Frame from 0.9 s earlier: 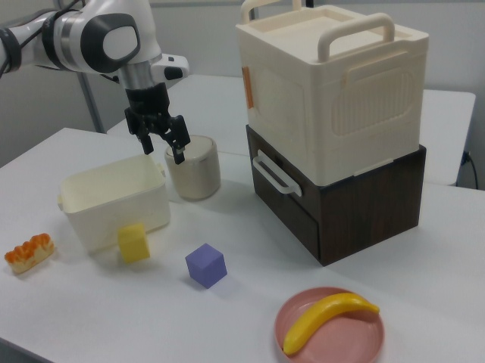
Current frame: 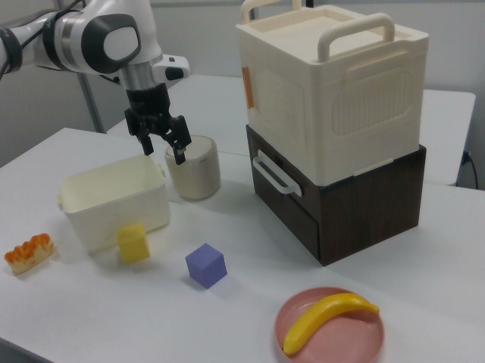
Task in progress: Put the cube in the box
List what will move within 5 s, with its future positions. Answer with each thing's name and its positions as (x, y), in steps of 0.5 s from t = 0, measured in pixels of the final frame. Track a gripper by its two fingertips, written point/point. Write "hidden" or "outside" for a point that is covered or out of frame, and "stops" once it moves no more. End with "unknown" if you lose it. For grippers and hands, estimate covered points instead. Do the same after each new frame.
purple cube: (206, 265) (206, 265) (206, 265) (207, 266) (209, 267) (191, 236) (167, 195) (143, 154) hidden hidden hidden
black robot gripper: (149, 154)/(180, 163) (160, 179)/(191, 189) (171, 204)/(202, 216) (182, 229)/(213, 241) (192, 254)/(222, 266) (176, 230)/(204, 241) (153, 191)/(177, 202) (130, 153)/(150, 163) (108, 163)/(131, 173) (102, 176)/(129, 182) (107, 190)/(141, 188)

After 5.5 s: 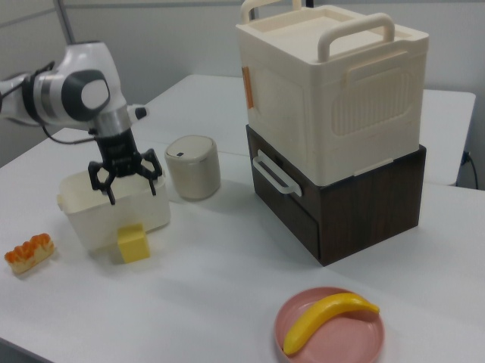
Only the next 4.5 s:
yellow cube: (133, 243) (133, 243) (132, 243) (129, 226) (122, 194) (116, 161) (116, 169) (117, 193) (118, 210) (118, 210)
black robot gripper: (113, 204)/(155, 195) (113, 223)/(151, 214) (114, 241)/(147, 232) (110, 232)/(141, 224) (104, 198)/(131, 194) (98, 165)/(122, 164) (96, 156)/(122, 157) (95, 156)/(126, 158) (104, 156)/(137, 160) (140, 156)/(171, 164)

